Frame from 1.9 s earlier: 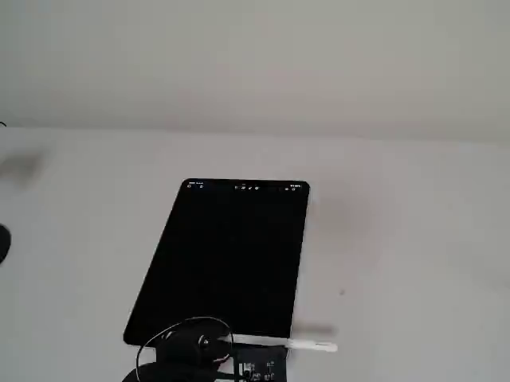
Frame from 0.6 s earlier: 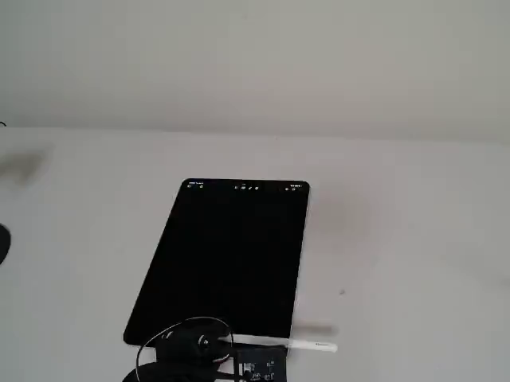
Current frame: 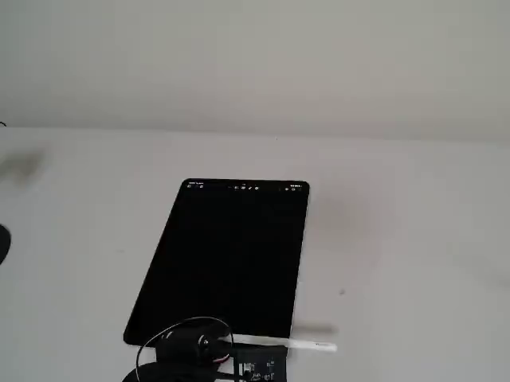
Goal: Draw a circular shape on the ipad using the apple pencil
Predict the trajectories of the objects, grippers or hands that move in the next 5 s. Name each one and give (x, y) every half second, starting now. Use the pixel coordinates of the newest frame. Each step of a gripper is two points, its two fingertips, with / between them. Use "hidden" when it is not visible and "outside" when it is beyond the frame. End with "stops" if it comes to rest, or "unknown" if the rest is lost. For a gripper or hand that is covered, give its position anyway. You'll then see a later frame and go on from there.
white Apple Pencil: (260, 341) (264, 304) (191, 227) (199, 202) (218, 198) (221, 196) (211, 201) (207, 206) (215, 207) (223, 203) (223, 200)
black robot gripper: (212, 328)/(210, 341) (218, 297)/(220, 310) (171, 250)/(181, 255) (195, 232)/(206, 231) (218, 227)/(229, 226) (222, 226)/(233, 224) (212, 230)/(223, 228) (211, 236)/(222, 233) (219, 238)/(230, 235) (227, 233)/(238, 230) (227, 230)/(238, 227)

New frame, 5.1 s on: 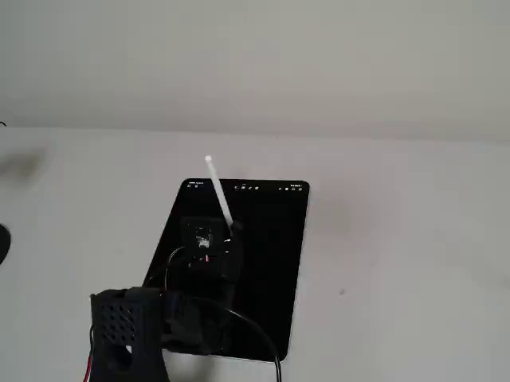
white Apple Pencil: (222, 200) (218, 199) (216, 199) (231, 195) (251, 202) (272, 242) (265, 286) (245, 323) (242, 328) stops
black robot gripper: (226, 229)/(237, 226) (223, 228)/(234, 225) (220, 227)/(231, 224) (216, 216)/(226, 220) (214, 209)/(220, 221) (224, 231)/(224, 245) (216, 272)/(214, 286) (202, 313)/(202, 327) (199, 319)/(200, 333) stops

